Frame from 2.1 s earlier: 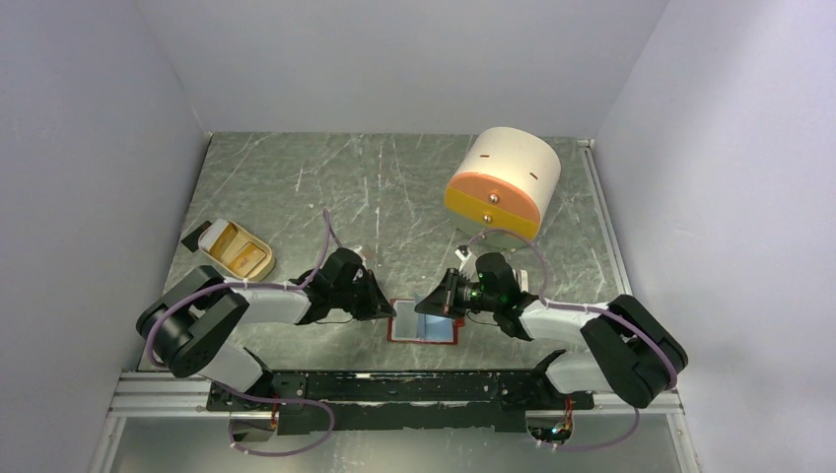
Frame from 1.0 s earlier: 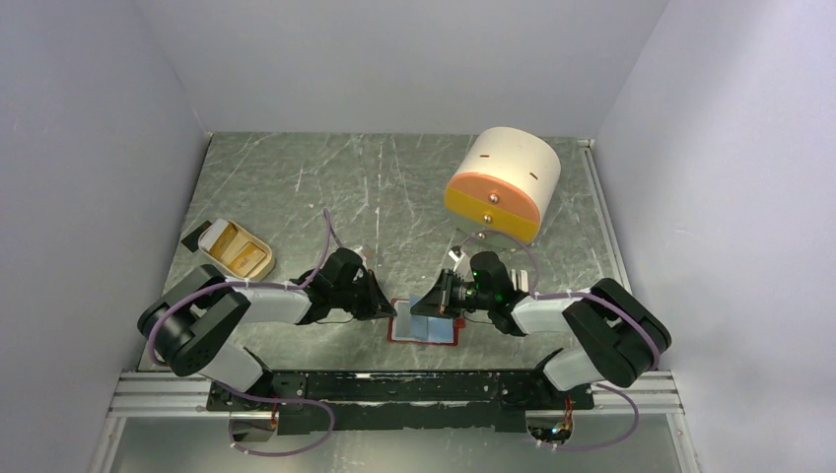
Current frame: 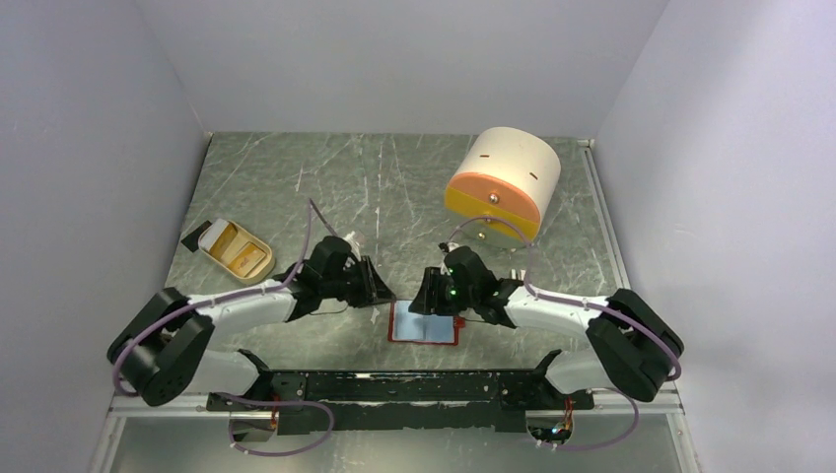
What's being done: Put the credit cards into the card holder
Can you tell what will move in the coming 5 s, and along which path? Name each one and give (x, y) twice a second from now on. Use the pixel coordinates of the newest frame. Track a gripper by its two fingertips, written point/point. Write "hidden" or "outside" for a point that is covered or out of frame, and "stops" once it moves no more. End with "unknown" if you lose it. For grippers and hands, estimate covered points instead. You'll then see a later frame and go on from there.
red card holder with blue sleeves: (423, 321) (422, 321) (420, 320) (417, 321) (417, 323) (414, 327) (405, 334) (405, 332) (439, 323) stops
robot's left gripper: (390, 297)/(394, 295) (319, 229)/(328, 225) (267, 237)/(278, 231) (258, 246)/(267, 239) (261, 249)/(269, 242) (298, 258)/(302, 255) (372, 295)/(372, 295) (404, 306)/(404, 306) (429, 302)/(430, 301) (406, 272)/(410, 270) (268, 217)/(275, 215)
robot's right gripper: (410, 309)/(423, 309) (400, 310)/(414, 309) (404, 310)/(425, 307) (393, 317)/(415, 311) (405, 311)/(411, 310) (409, 313)/(413, 313) (401, 316)/(403, 317) (401, 312)/(409, 313) (423, 294)/(438, 295) (436, 298)/(453, 299) (436, 301)/(454, 300)

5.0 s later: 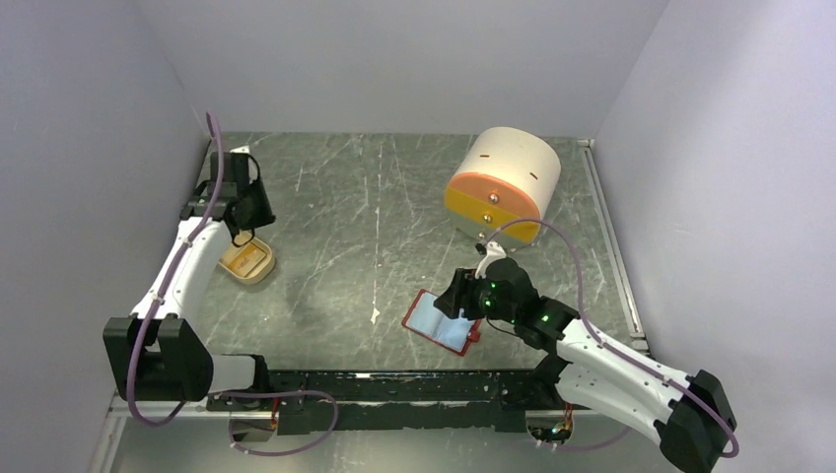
robot's left gripper: (262, 220)/(270, 217) (219, 248)/(228, 246) (214, 241)/(222, 241) (218, 237)/(223, 237) (221, 235)/(225, 235) (208, 227)/(221, 229) (210, 227)/(226, 230) (211, 231)/(220, 234) stops

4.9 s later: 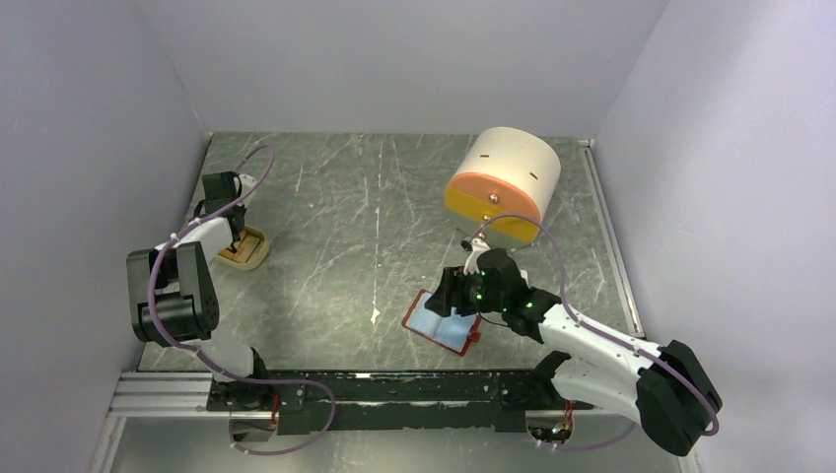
red card holder with blue sleeves: (441, 323) (441, 323) (441, 323) (441, 323) (441, 323) (441, 323) (429, 321) (413, 320) stops
orange credit card: (231, 240) (231, 240) (231, 240) hidden hidden (251, 195) (293, 216) (343, 252) (390, 288) (404, 310) (400, 313)
robot's left gripper: (210, 228)/(217, 231) (209, 228)/(218, 231) (211, 229)/(215, 230) (225, 234)/(225, 234) (225, 220)/(225, 220) (248, 196)/(248, 196) (291, 211)/(291, 211) (342, 252)/(342, 252) (388, 287)/(388, 287) (401, 307)/(401, 307) (397, 309)/(397, 309)
robot's right gripper: (426, 304)/(445, 301) (426, 304)/(445, 301) (426, 303)/(444, 300) (425, 303)/(443, 300) (428, 304)/(446, 302) (454, 302)/(476, 309) (456, 312)/(477, 321) (426, 302)/(445, 306) (422, 296)/(442, 298) (430, 301)/(450, 303) (431, 306)/(451, 307)

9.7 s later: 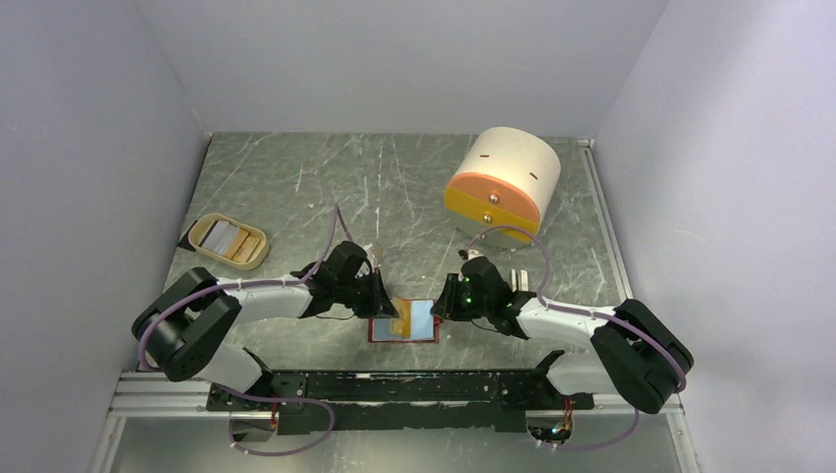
orange credit card: (401, 318) (404, 319) (409, 321) (409, 321) (411, 322) (417, 323) stops
robot's left gripper: (397, 315)/(397, 315) (397, 315)/(397, 315) (404, 318)/(405, 318) (403, 319)/(412, 316) (404, 319)/(405, 319) (411, 320)/(411, 320) (412, 322)/(418, 320) (410, 321)/(411, 321) (412, 323)/(419, 321) (410, 322)/(421, 318) (413, 321)/(427, 317)

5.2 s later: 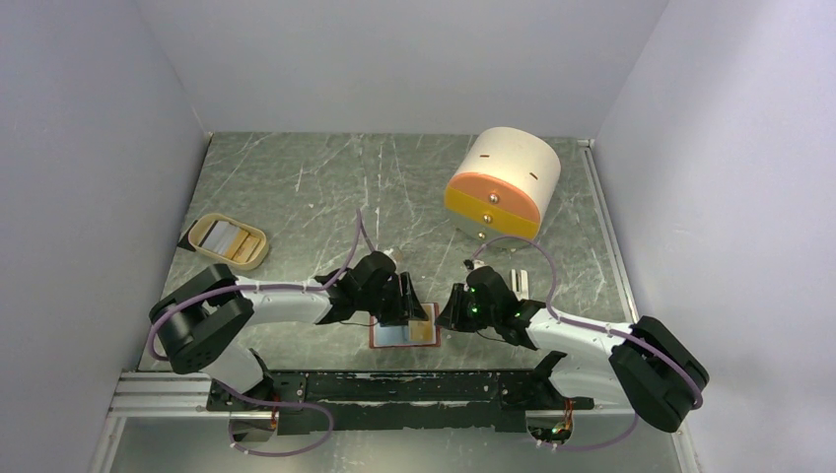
robot's left gripper: (413, 322)/(428, 317) (413, 320)/(429, 316) (409, 314)/(423, 309) (407, 308)/(411, 306) (381, 307)/(383, 306) (377, 315)/(379, 314) (377, 317)/(381, 315) (399, 314)/(399, 314) stops
robot's right gripper: (436, 322)/(441, 322) (437, 321)/(441, 322) (435, 312)/(449, 313) (427, 311)/(439, 313) (423, 316)/(435, 318) (421, 314)/(433, 315) (424, 311)/(437, 312) (422, 311)/(433, 313) (420, 314)/(430, 315) (419, 313)/(426, 314) (412, 313)/(418, 313)

